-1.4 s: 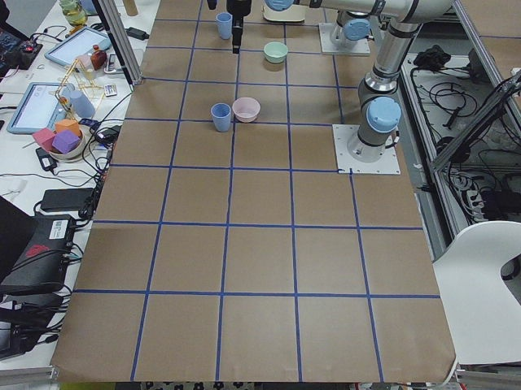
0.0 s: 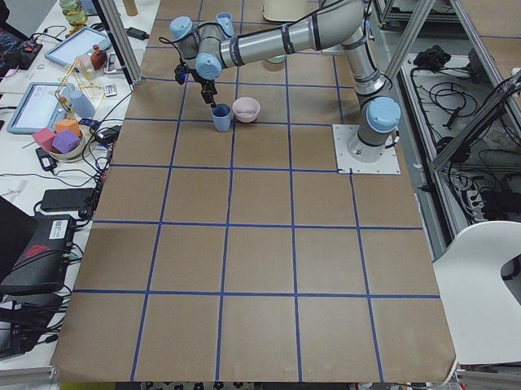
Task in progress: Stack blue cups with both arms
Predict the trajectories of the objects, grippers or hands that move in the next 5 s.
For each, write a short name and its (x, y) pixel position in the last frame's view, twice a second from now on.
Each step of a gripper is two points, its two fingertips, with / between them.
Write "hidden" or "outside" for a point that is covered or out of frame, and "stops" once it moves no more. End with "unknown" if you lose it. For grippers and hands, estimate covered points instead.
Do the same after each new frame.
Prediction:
blue cup: (221, 117) (219, 112) (216, 106) (221, 98) (237, 86) (253, 74) stops
robot's left gripper: (215, 108)/(216, 95) (221, 113)/(222, 103) (219, 107)/(219, 106) (213, 80)/(213, 79) (232, 58)/(232, 58) (253, 63)/(253, 62) (254, 67)/(251, 63) (246, 57)/(239, 45) (236, 56)/(233, 40) (242, 46)/(242, 29) (246, 55)/(246, 39)
robot's right gripper: outside outside outside outside outside outside outside outside outside (223, 9)/outside (224, 17)/(227, 9)

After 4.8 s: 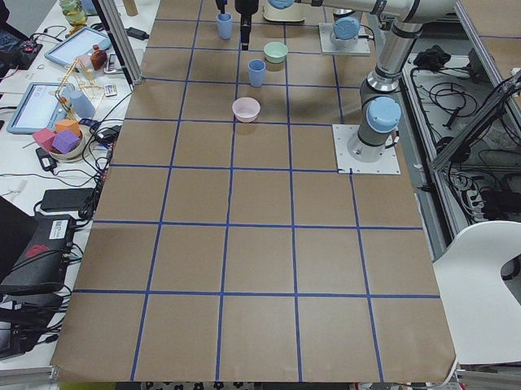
blue cup: (224, 25) (224, 25) (225, 23) (230, 24) (241, 32) (251, 39) (256, 47) (256, 54) (256, 60) stops
robot's right gripper: (224, 13)/(226, 5) (225, 19)/(227, 13) (225, 15)/(225, 14) (227, 8)/(227, 8) (238, 11)/(238, 10) (253, 27)/(253, 26) (257, 34)/(258, 34) (257, 38)/(257, 38) (257, 44)/(257, 42) (252, 43)/(254, 36) (233, 10)/(234, 0)

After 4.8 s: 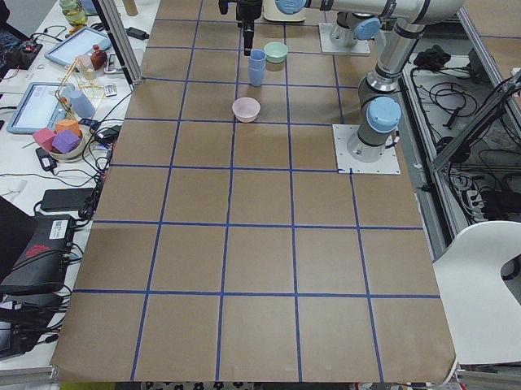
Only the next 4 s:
robot's right gripper: (241, 28)/(243, 20) outside outside outside outside outside stops

